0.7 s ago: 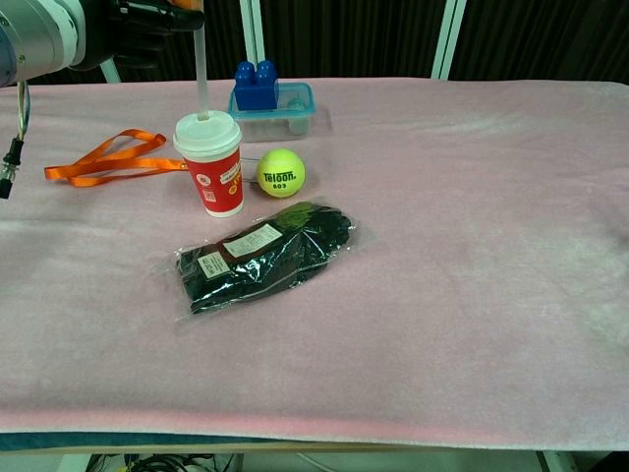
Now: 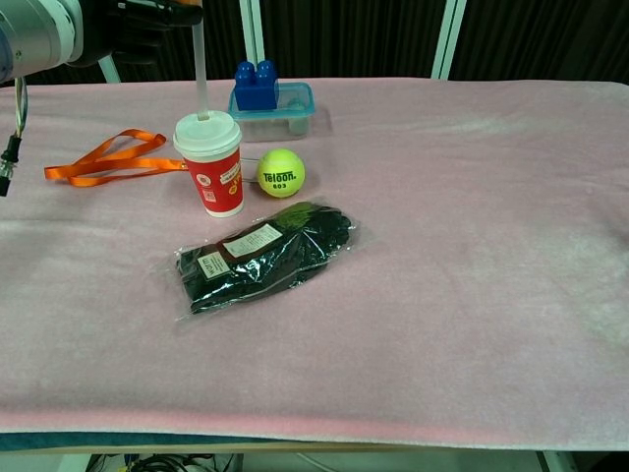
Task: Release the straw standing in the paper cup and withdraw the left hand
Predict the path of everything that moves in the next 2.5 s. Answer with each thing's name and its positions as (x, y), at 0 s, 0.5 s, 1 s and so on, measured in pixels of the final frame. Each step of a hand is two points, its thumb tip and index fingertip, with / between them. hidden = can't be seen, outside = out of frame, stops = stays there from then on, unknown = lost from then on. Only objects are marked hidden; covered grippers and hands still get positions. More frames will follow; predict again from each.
translucent plastic straw: (201, 78) (201, 77) (202, 84) (205, 131) stops
left robot hand: (200, 15)/(199, 0) (199, 16)/(198, 0) (203, 24)/(201, 9) (202, 26)/(197, 5) (149, 48)/(142, 0) (70, 103)/(59, 0)

